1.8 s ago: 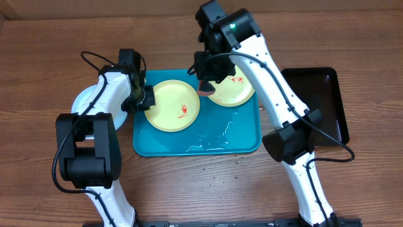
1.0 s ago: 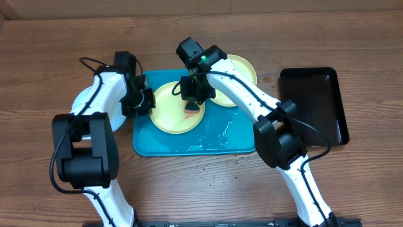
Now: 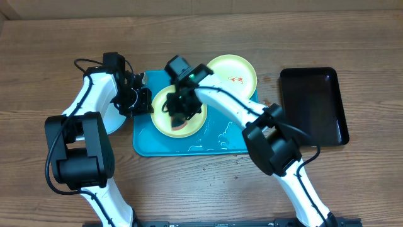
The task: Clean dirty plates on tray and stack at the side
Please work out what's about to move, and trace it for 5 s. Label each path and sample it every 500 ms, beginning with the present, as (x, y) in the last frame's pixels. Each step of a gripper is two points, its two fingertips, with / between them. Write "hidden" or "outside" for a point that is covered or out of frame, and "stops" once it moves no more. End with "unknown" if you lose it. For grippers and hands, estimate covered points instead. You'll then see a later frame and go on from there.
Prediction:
yellow plate: (179, 111) (183, 110) (187, 108) (191, 105) (195, 103) (196, 102) (193, 104) stops
yellow plate: (230, 80) (230, 81) (233, 77) (236, 73) (240, 69) (246, 62) stops
pink and dark sponge: (178, 122) (199, 119) (195, 114) (190, 110) (185, 110) (183, 113) (179, 116) stops
robot's left gripper: (153, 111)/(153, 111) (155, 111)/(156, 111) (155, 111)/(155, 111) (155, 112)/(155, 112) (155, 113)/(155, 113) (155, 112)/(155, 112) (158, 110)/(162, 109) (162, 114)/(166, 112) (158, 105)/(164, 103) (166, 110)/(170, 108) (167, 110)/(168, 110)
robot's right gripper: (174, 118)/(174, 118) (203, 112)/(203, 112) (184, 103)/(184, 103) (167, 113)/(167, 113) (200, 96)/(200, 96) (182, 108)/(182, 108) (177, 110)/(177, 110) stops

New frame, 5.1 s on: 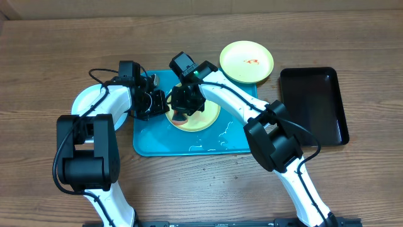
yellow plate: (193, 105) (192, 104) (191, 107) (189, 109) (187, 107) (179, 102) (165, 89) (149, 74) (138, 61) (143, 74) (124, 91)
pink and dark sponge: (179, 118) (197, 106) (208, 108) (198, 113) (181, 111) (200, 67) (210, 54) (216, 51) (218, 50) (218, 51) (219, 54)
robot's left gripper: (167, 110)/(167, 110) (167, 111)/(167, 111) (166, 112)/(166, 112) (165, 113)/(165, 113) (163, 113)/(163, 113) (158, 111)/(158, 111) (129, 92)/(129, 92) (123, 84)/(123, 84) (115, 74)/(115, 73) (121, 86)/(121, 86) (89, 108)/(90, 108)
robot's right gripper: (181, 112)/(181, 112) (207, 96)/(207, 96) (213, 102)/(213, 102) (192, 116)/(192, 116) (178, 104)/(178, 104) (201, 68)/(202, 68) (219, 48)/(219, 48) (220, 48)/(220, 48) stops

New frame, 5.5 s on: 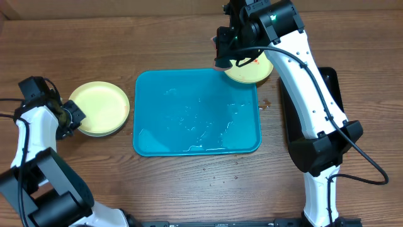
yellow plate: (246, 62) (246, 62) (246, 62) (246, 62) (246, 62) (246, 62) (245, 64) (230, 68) (208, 91) (200, 104) (200, 105)
pink and dark sponge: (220, 57) (220, 57) (238, 57) (256, 57) (273, 56) (273, 57) (273, 57) (272, 57) (253, 68) (224, 89) (201, 108)
robot's left gripper: (77, 123)/(77, 123) (76, 129)/(87, 120) (99, 94)/(113, 87) (170, 63)/(186, 59) (221, 72)/(233, 67) (221, 73)/(233, 68) (223, 80)/(229, 77) (213, 78)/(213, 78) (175, 94)/(175, 94) (173, 102)/(174, 102) (173, 108)/(174, 108)
robot's right gripper: (223, 55)/(223, 55) (223, 55)/(223, 55) (234, 51)/(234, 51) (265, 51)/(265, 51) (277, 50)/(277, 50) (277, 51)/(277, 51) (277, 51)/(277, 51) (276, 51)/(276, 51) (257, 55)/(257, 55) (219, 90)/(219, 90) (199, 100)/(199, 100)

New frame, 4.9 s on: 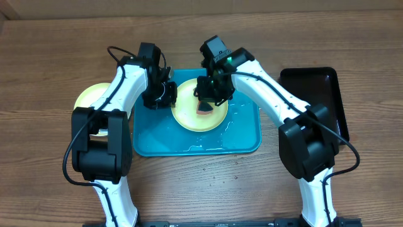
pink and dark sponge: (204, 107) (193, 110) (188, 114) (197, 115) (212, 108) (203, 108) (187, 120) (205, 115) (208, 108) (184, 120) (178, 117)
robot's left gripper: (173, 106)/(173, 106) (174, 110)/(174, 110) (176, 110)/(176, 110) (172, 112)/(172, 112) stops
robot's right gripper: (203, 100)/(203, 100) (191, 105)/(191, 105) (189, 109)/(189, 109) (198, 113)/(198, 113) (218, 99)/(218, 99) (198, 107)/(198, 107) (179, 120)/(180, 120) (211, 112)/(211, 112) (205, 102)/(205, 102) (179, 118)/(179, 118) (178, 113)/(178, 113)

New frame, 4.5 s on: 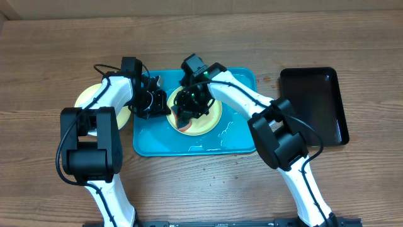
pink and dark sponge: (182, 120) (178, 117) (188, 109) (190, 107) (191, 106) (189, 124) (207, 121) (215, 110) (197, 114) (197, 117) (206, 114)
robot's right gripper: (178, 119)/(178, 119) (179, 112)/(179, 112) (211, 100)/(211, 100) (210, 97)/(210, 97) (186, 102)/(186, 102) (189, 124)/(189, 123) (209, 118)/(209, 118) (218, 105)/(218, 105) (195, 100)/(195, 100) (192, 123)/(192, 123) (210, 106)/(210, 106)

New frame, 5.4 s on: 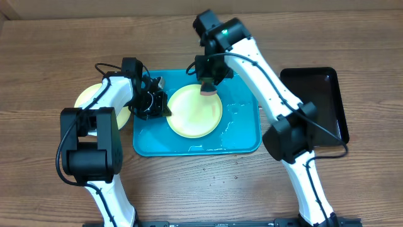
yellow plate: (195, 111) (180, 95) (176, 98) (165, 82) (160, 74) (167, 79) (154, 90) (110, 89) (103, 98) (103, 107) (103, 108)
pink and dark sponge: (208, 89) (242, 65) (246, 64) (246, 64) (246, 65) (247, 66) (249, 68) stops
robot's left gripper: (169, 114)/(169, 114) (151, 95)/(151, 95) (151, 92)/(151, 92) (145, 78)/(145, 78) (143, 71)/(143, 71) (154, 81)/(154, 81) (125, 92)/(125, 92) (78, 106)/(78, 106) (82, 116)/(82, 115) (75, 125)/(83, 120) (78, 122)/(93, 113)
robot's right gripper: (209, 80)/(209, 80) (243, 59)/(243, 59) (247, 58)/(247, 58) (247, 58)/(247, 58) (247, 58)/(247, 58) (248, 59)/(248, 59) stops

